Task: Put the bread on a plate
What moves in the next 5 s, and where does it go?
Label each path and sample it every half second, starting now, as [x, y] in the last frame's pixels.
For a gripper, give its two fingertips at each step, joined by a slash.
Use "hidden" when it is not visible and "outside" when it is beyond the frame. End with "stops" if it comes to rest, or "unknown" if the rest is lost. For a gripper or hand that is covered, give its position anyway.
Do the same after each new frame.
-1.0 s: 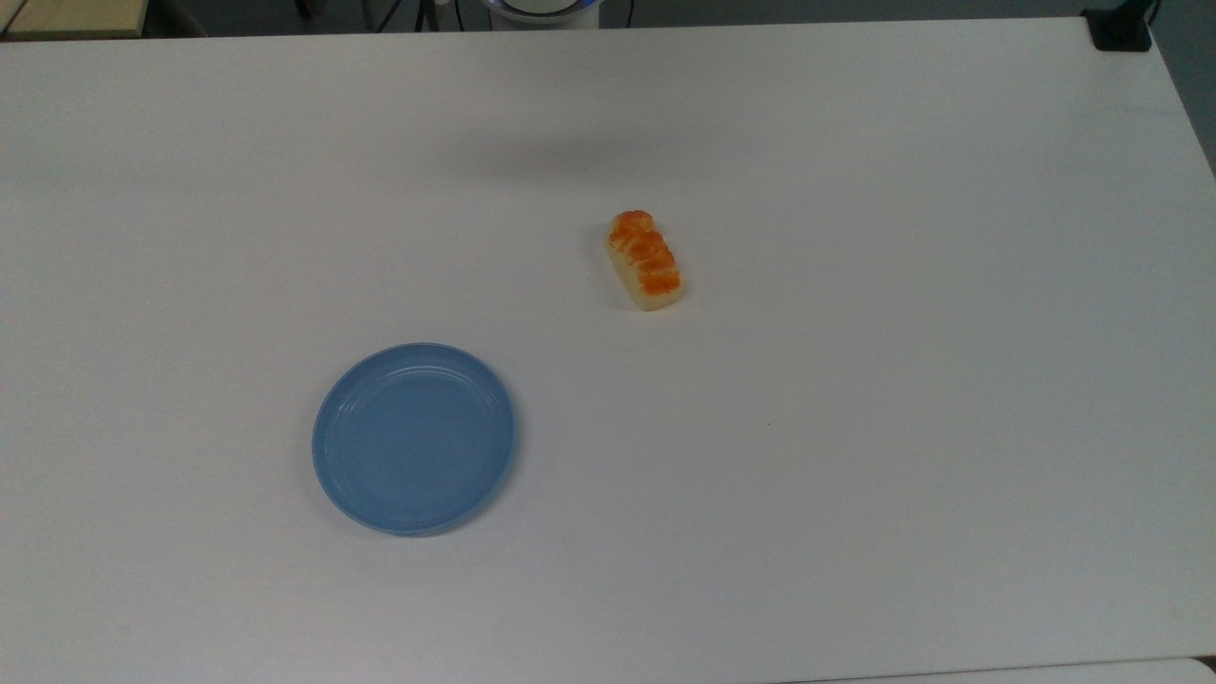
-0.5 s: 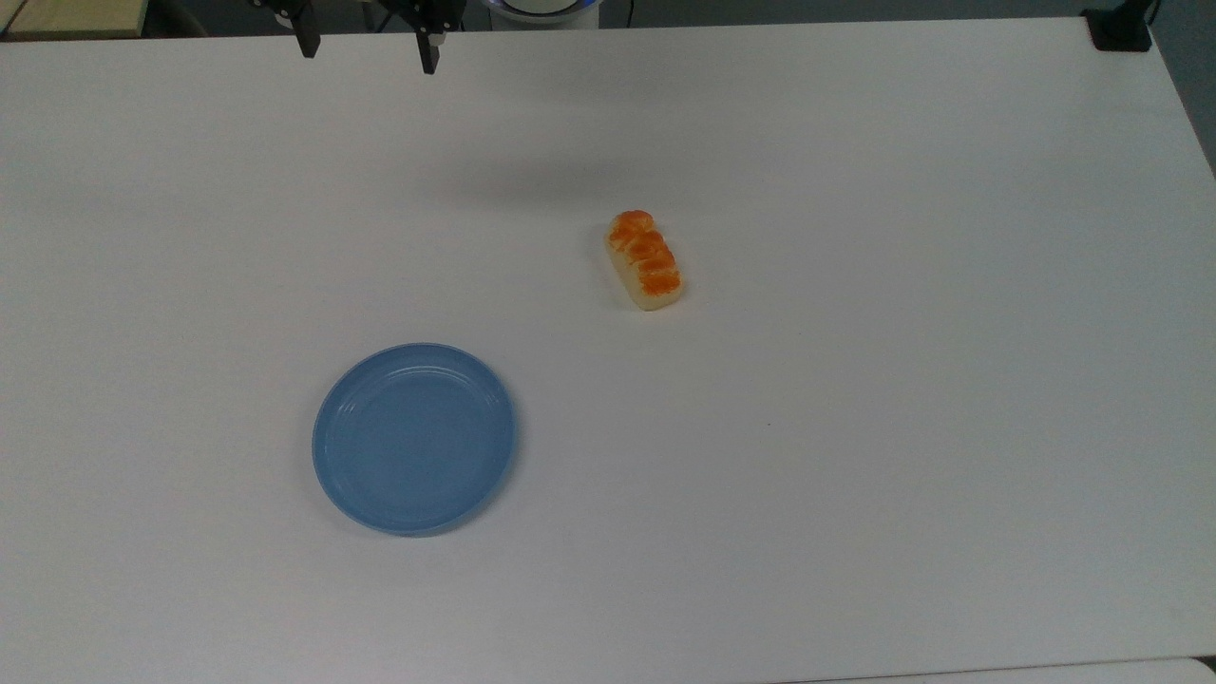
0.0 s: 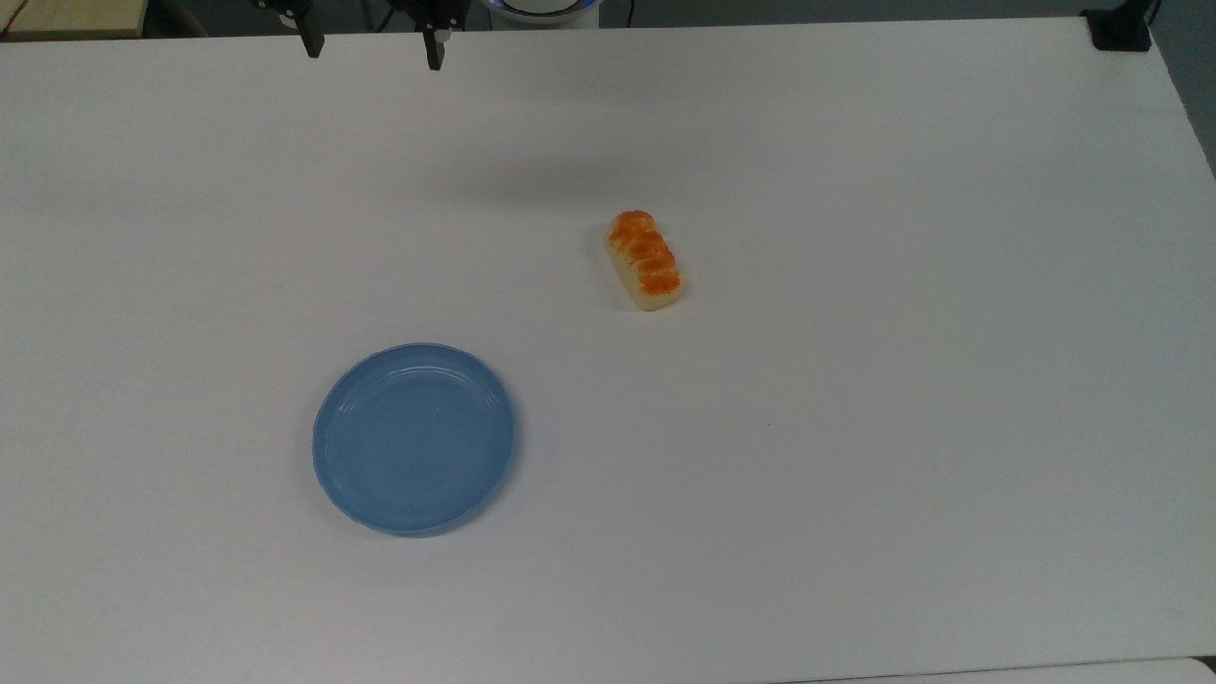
golden bread roll: [644, 260] [644, 260] [644, 260] [644, 260] [644, 260] [644, 260] [644, 260] [644, 260] [643, 263] [635, 275] [568, 316]
gripper: [322, 57]/[431, 67] [330, 50]/[438, 54] [331, 49]/[439, 54] [332, 50]/[440, 54] [328, 59]/[436, 64] [429, 150]/[526, 141] [548, 196]/[629, 170] [596, 245]/[666, 223] [604, 259]/[661, 242] [628, 266]/[643, 263] [565, 294]/[577, 295]

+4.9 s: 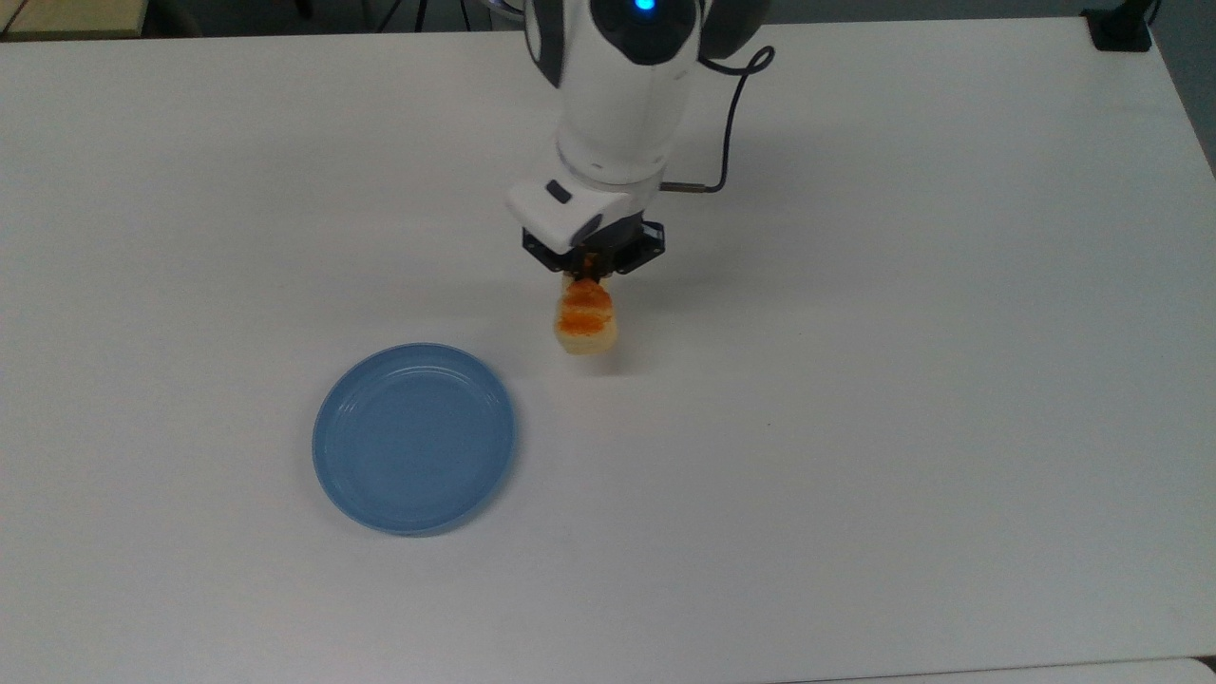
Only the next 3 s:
golden bread roll: [587, 304] [480, 373] [430, 407] [411, 425] stops
gripper: [586, 289]/[598, 289] [494, 356]/[505, 361] [443, 398]/[453, 403] [406, 401]/[441, 421] [374, 383]/[447, 427] [319, 211]/[410, 251] [314, 40]/[421, 59]

